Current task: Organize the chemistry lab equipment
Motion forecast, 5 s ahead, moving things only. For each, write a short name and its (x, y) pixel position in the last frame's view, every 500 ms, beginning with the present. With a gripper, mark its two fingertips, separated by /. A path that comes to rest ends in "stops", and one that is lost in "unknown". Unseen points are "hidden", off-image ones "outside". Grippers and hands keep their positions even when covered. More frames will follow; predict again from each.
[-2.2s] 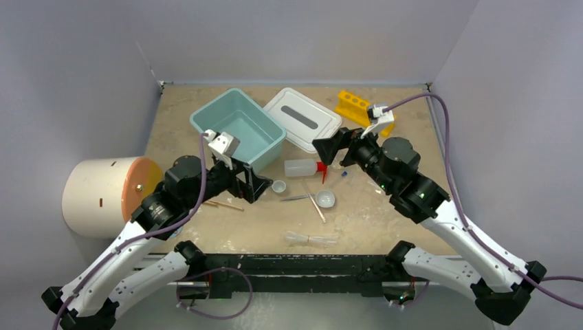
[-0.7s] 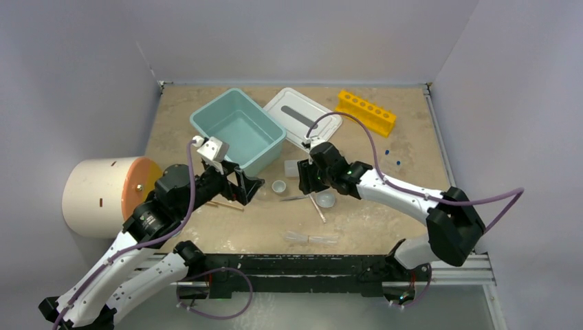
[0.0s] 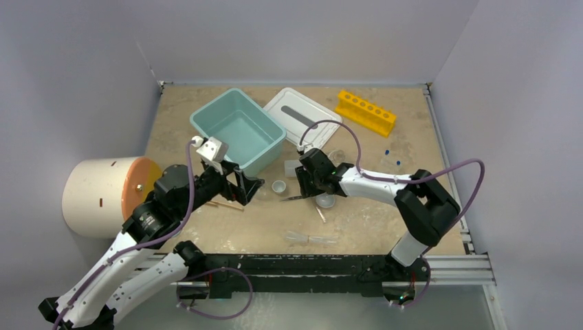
clear glass test tube: (314, 201) (313, 202) (310, 194) (303, 173) (295, 165) (293, 168) (293, 170) (293, 172) (288, 189) (287, 203) (286, 204)
robot's left gripper: (240, 164)/(264, 179) (240, 165)/(264, 180) (243, 167)/(265, 183) (253, 179)/(272, 194) (274, 184)/(287, 197) (292, 184)/(295, 200) (298, 183)/(296, 194) (297, 188)/(297, 192) (288, 203)/(288, 208) (284, 216)/(284, 220) (284, 217)/(283, 221)
robot's right gripper: (302, 193)/(311, 189) (300, 191)/(308, 188) (304, 188)/(306, 188) (298, 166)/(300, 166) (290, 159)/(291, 158) (288, 154)/(289, 153) (291, 152)/(292, 151) (291, 153)/(291, 152) (290, 174)/(294, 164) (290, 188)/(293, 175) (291, 186)/(292, 181)

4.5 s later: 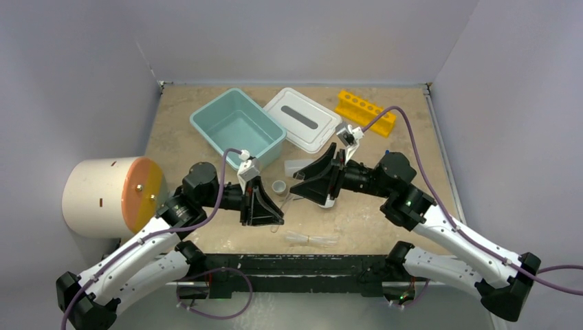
clear glass test tube: (287, 203) (286, 205) (286, 205) (301, 160) hidden hidden hidden hidden hidden hidden hidden
robot's left gripper: (284, 216)/(284, 220) (284, 217)/(283, 221) (284, 210)/(283, 223) (264, 170)/(278, 185) (251, 170)/(268, 183) (252, 174)/(268, 188) stops
robot's right gripper: (290, 187)/(293, 175) (291, 185)/(292, 182) (292, 185)/(293, 182) (307, 143)/(310, 142) (345, 105)/(350, 105) (387, 82)/(392, 83) (397, 86)/(402, 87) (403, 81)/(407, 83) (401, 79)/(405, 81) (400, 83)/(404, 85) (400, 85)/(404, 87)

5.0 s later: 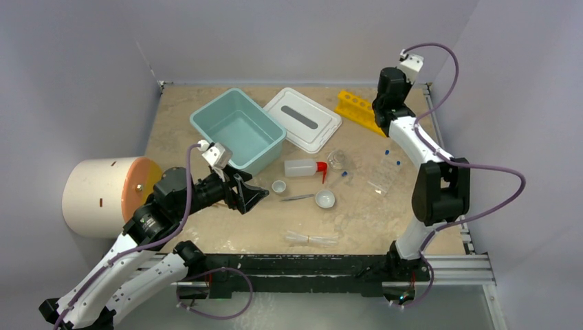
robot's right gripper: (400, 85)/(404, 87) (396, 95)/(400, 97) (395, 98)/(399, 100) (393, 102)/(397, 104) (385, 100)/(399, 107) (380, 90)/(398, 99) (352, 133)/(367, 137) (347, 162)/(359, 165) (334, 174)/(346, 177) (333, 176)/(344, 180) (338, 178)/(342, 179)

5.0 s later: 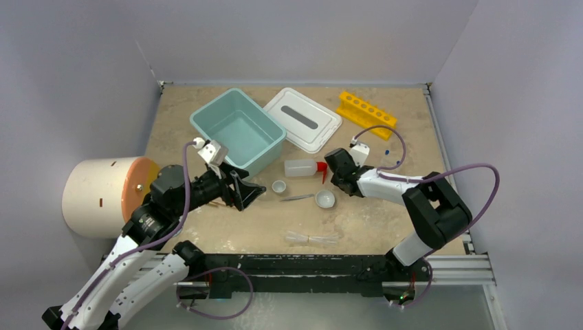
blue-capped tube: hidden hidden (316, 160) (296, 166) (273, 173) (265, 173) (266, 172) (264, 176) (263, 189) (262, 196) (261, 197)
robot's left gripper: (250, 172)/(266, 186) (250, 172)/(266, 186) (256, 174)/(271, 188) (265, 177)/(278, 188) (273, 175)/(280, 184) (274, 176)/(277, 182) (273, 180)/(273, 181) (271, 182)/(272, 184) (265, 202)/(266, 204) stops
robot's right gripper: (338, 178)/(342, 179) (346, 178)/(348, 179) (329, 161)/(331, 161) (296, 157)/(297, 156) (270, 170)/(270, 169) (263, 169)/(263, 167) (263, 166)/(263, 165) (264, 173)/(267, 165) (259, 181)/(264, 168) (257, 186)/(261, 177) (257, 189)/(259, 182)

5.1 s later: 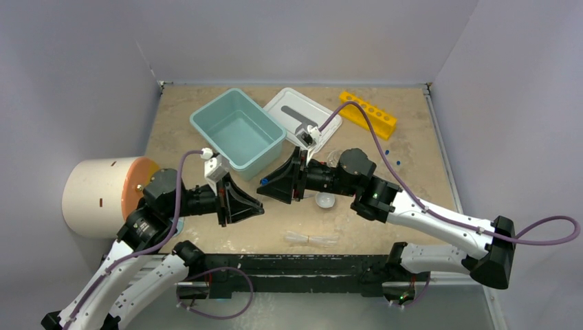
blue-capped tube: (261, 197) (261, 197) (262, 195) (320, 164) hidden hidden hidden hidden hidden hidden hidden
robot's left gripper: (264, 205)/(265, 208) (264, 205)/(265, 208) (263, 198)/(266, 213) (257, 188)/(266, 206) (253, 188)/(263, 206) stops
robot's right gripper: (257, 189)/(260, 182) (257, 188)/(259, 183) (261, 184)/(261, 184) (318, 156)/(319, 156) (368, 161)/(369, 161) (385, 163)/(386, 163) (390, 160)/(390, 161) stops

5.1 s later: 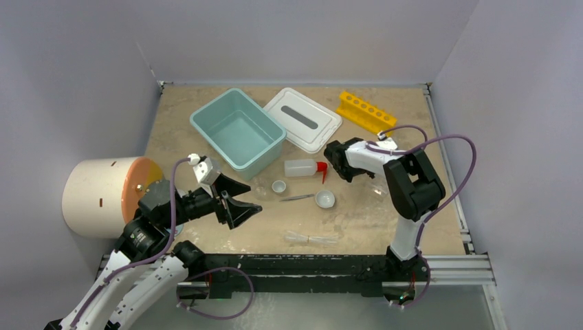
small glass beaker: hidden (338, 160) (338, 160) (338, 160) (338, 160) (338, 160) (338, 160) (338, 160) (338, 160) (339, 152) (341, 133)
robot's left gripper: (252, 187)/(262, 205) (252, 187)/(262, 205) (251, 187)/(262, 205) (251, 186)/(262, 204) (249, 178)/(265, 188) (237, 158)/(259, 162) (235, 158)/(256, 163) stops
robot's right gripper: (388, 159)/(388, 160) (381, 154)/(385, 160) (374, 144)/(383, 153) (353, 133)/(371, 143) (326, 138)/(346, 138) (300, 161)/(318, 156) (322, 156)/(342, 157) (331, 150)/(348, 153) (336, 152)/(344, 153) (339, 153)/(343, 153) (341, 109)/(346, 110)

